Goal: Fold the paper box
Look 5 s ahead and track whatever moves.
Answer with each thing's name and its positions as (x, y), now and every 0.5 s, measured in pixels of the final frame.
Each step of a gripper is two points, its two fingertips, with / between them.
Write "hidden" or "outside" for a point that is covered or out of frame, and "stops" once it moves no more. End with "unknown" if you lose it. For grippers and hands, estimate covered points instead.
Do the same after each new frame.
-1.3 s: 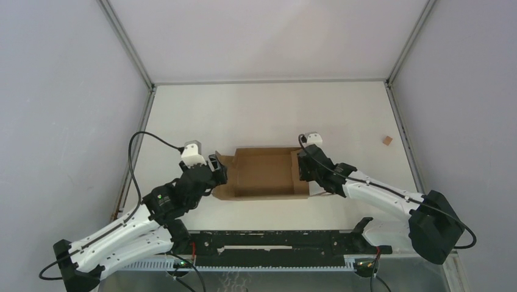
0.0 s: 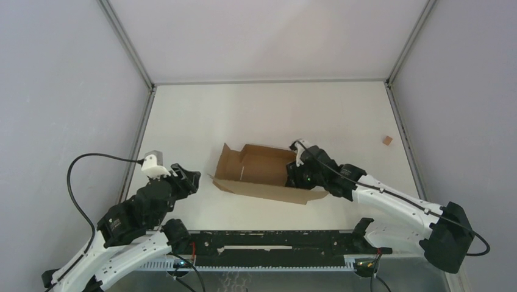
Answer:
brown cardboard box: (267, 174) (273, 175) (279, 176) (285, 176) (295, 171) (300, 169) (300, 168) (292, 168) (277, 166) (271, 165) (271, 165)
robot's left gripper: (185, 176)/(199, 172) (194, 177)/(206, 174) (233, 182)/(246, 180) (239, 174)/(252, 171) (247, 158)/(260, 154) (249, 134)/(262, 130) (242, 155)/(255, 153) (254, 172)/(268, 172) (237, 159)/(251, 155) (228, 153)/(241, 149) (219, 170)/(232, 165)
robot's right gripper: (286, 187)/(295, 182) (271, 196)/(281, 191) (279, 172)/(289, 169) (291, 163)/(303, 160) (301, 158)/(314, 156) (314, 158)/(327, 158) (322, 167)/(334, 168) (319, 175)/(323, 176) (308, 178)/(310, 179) (304, 163)/(319, 171) (282, 193)/(290, 190)

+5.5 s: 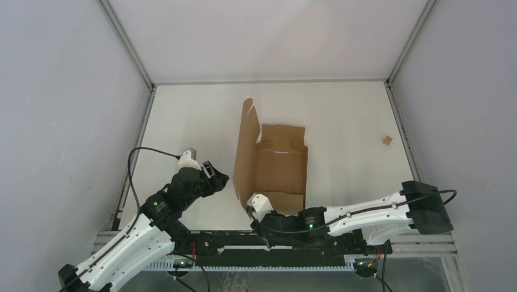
brown cardboard box: (271, 165) (267, 163) (265, 162) (265, 162) (265, 162) (268, 156) (269, 145) (266, 139) stops
robot's left gripper: (215, 181)/(227, 176) (211, 184)/(223, 179) (209, 184)/(221, 179) (196, 187)/(212, 179) (176, 179)/(195, 166) (170, 181)/(189, 167) (175, 178)/(194, 165) (198, 184)/(215, 174) (216, 183)/(236, 174) (224, 169)/(238, 162) (228, 173)/(240, 168)
robot's right gripper: (259, 236)/(265, 228) (234, 215)/(243, 207) (245, 172)/(253, 168) (231, 214)/(241, 201) (215, 231)/(221, 216) (206, 214)/(214, 200) (224, 162)/(234, 153) (242, 133)/(253, 126) (273, 144)/(284, 137) (282, 157)/(293, 151) (283, 157)/(293, 151)

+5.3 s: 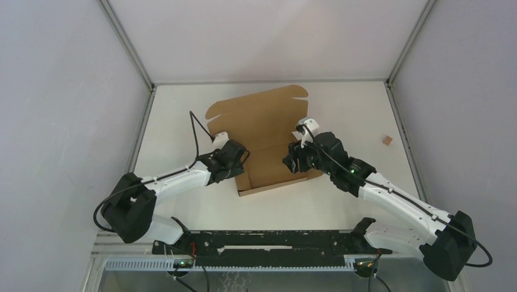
brown cardboard box: (266, 139) (264, 140) (263, 140) (263, 138) (265, 138) (267, 139) (266, 139) (264, 138) (261, 137) (256, 135) (254, 135)
robot's left gripper: (232, 170)/(240, 167) (231, 168)/(233, 168) (230, 169)/(234, 168) (233, 168)/(233, 168) (234, 166)/(234, 166) (235, 166)/(235, 166) (229, 168)/(233, 168) (232, 167)/(233, 167) (227, 171)/(230, 170) stops
robot's right gripper: (284, 159)/(294, 153) (285, 161)/(295, 155) (286, 161)/(295, 156) (285, 162)/(295, 157) (276, 170)/(286, 166) (269, 170)/(284, 166) (269, 169)/(285, 165) (269, 168)/(284, 164) (268, 166)/(282, 163) (266, 163)/(279, 161) (265, 163)/(279, 160)

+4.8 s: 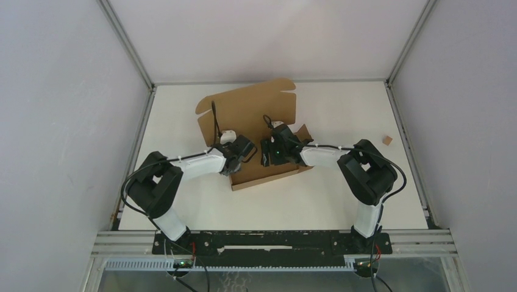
brown cardboard box: (253, 134) (257, 136) (265, 139) (267, 140) (268, 140) (267, 140) (270, 138) (266, 139) stops
robot's left gripper: (225, 169)/(226, 169) (220, 173)/(230, 172) (228, 171)/(239, 171) (230, 168)/(240, 168) (226, 162)/(235, 162) (228, 160)/(234, 160) (223, 159)/(233, 158) (223, 154)/(235, 153) (234, 155)/(245, 155) (251, 155)/(257, 156) (261, 168)/(261, 168)
robot's right gripper: (265, 163)/(279, 160) (267, 163)/(280, 161) (274, 169)/(288, 165) (273, 169)/(288, 166) (273, 169)/(287, 166) (271, 170)/(286, 166) (271, 170)/(286, 166) (275, 168)/(291, 165) (302, 144)/(319, 145) (329, 147)/(344, 153) (325, 157)/(337, 163)

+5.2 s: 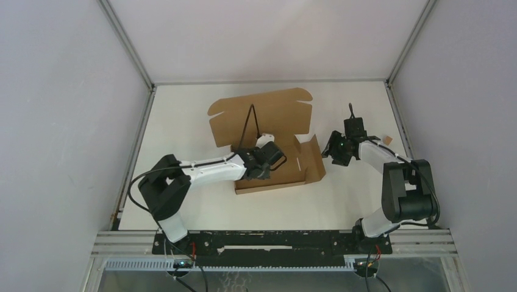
brown cardboard box: (265, 140) (259, 140) (254, 140) (254, 139) (251, 138) (248, 137) (244, 136) (244, 135) (244, 135) (242, 134) (237, 135)
robot's left gripper: (261, 172)/(261, 172) (262, 173)/(262, 173) (263, 174)/(263, 174) (264, 174)/(264, 174) (264, 173)/(264, 173) (264, 172)/(264, 172) (261, 173)/(261, 173) (251, 168)/(251, 168) stops
robot's right gripper: (321, 156)/(332, 162) (309, 156)/(320, 160) (296, 157)/(306, 159) (286, 160)/(296, 162) (277, 161)/(289, 162) (275, 160)/(286, 160) (273, 157)/(282, 157) (276, 156)/(284, 156) (274, 155)/(287, 154) (269, 149)/(282, 148) (265, 145)/(279, 144)

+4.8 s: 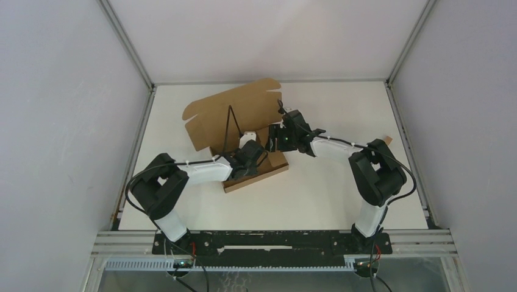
brown cardboard box: (239, 134) (233, 137) (232, 139) (231, 142) (231, 143) (231, 144) (232, 145) (235, 148) (238, 151) (242, 154) (249, 153)
robot's left gripper: (251, 168)/(251, 168) (253, 168)/(253, 168) (255, 168)/(255, 168) (256, 167)/(256, 167) (258, 167)/(258, 167) (258, 168)/(258, 168) (255, 170)/(255, 170) (250, 171)/(250, 171) (241, 170)/(241, 170) (242, 179)/(242, 179) (249, 182)/(249, 182)
robot's right gripper: (266, 148)/(280, 147) (265, 141)/(279, 140) (270, 127)/(280, 126) (258, 131)/(266, 129) (255, 136)/(263, 131) (258, 139)/(262, 135) (268, 139)/(268, 139) (271, 151)/(273, 149) (277, 157)/(280, 156) (283, 165)/(286, 164) (281, 168)/(289, 166)

